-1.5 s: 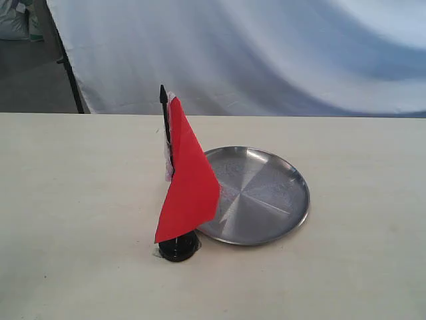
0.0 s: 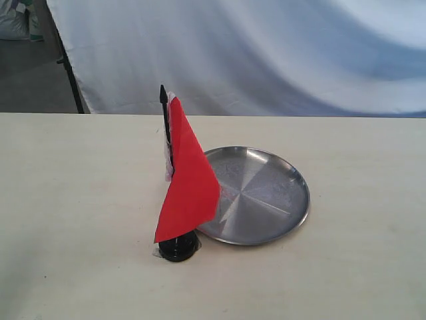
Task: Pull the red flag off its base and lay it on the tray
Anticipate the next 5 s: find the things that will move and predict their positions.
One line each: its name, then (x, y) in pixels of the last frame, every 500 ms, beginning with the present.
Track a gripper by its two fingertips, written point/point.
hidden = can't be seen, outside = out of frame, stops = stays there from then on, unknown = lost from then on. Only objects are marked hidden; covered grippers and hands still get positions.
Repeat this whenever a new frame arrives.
red flag on black pole: (186, 177) (186, 177) (186, 177) (186, 177) (186, 177) (186, 177) (187, 174) (188, 170) (187, 167) (188, 158) (204, 148)
robot's left gripper: outside outside (42, 118)/(42, 118) (97, 180)/(97, 180) (108, 217)/(117, 226) (117, 213)/(134, 233) (150, 202)/(167, 220) (175, 200)/(191, 216) (188, 207)/(189, 208) (196, 200)/(197, 201) (202, 194)/(203, 194)

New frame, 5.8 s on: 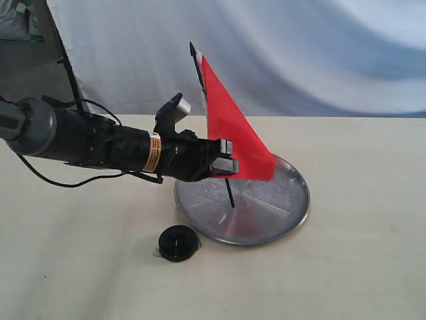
red flag on black pole: (231, 132) (240, 149) (248, 166) (257, 183) stops
robot's left gripper: (237, 170)/(238, 170) (259, 194)/(260, 193) (259, 200)/(267, 193) (262, 211)/(281, 189) (260, 225)/(278, 204) (272, 183)/(278, 179) (272, 156)/(272, 156) (233, 191)/(233, 191) (154, 213)/(154, 213) (76, 243)/(76, 243) (71, 236)/(71, 236)

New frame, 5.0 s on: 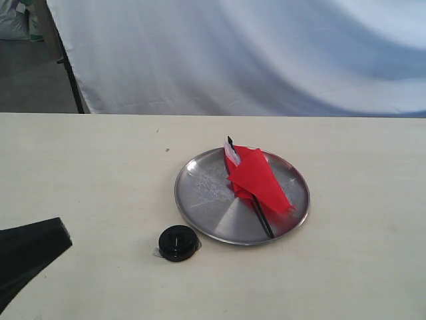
robot's left gripper: (71, 236)/(71, 236) outside outside outside outside outside outside outside stops

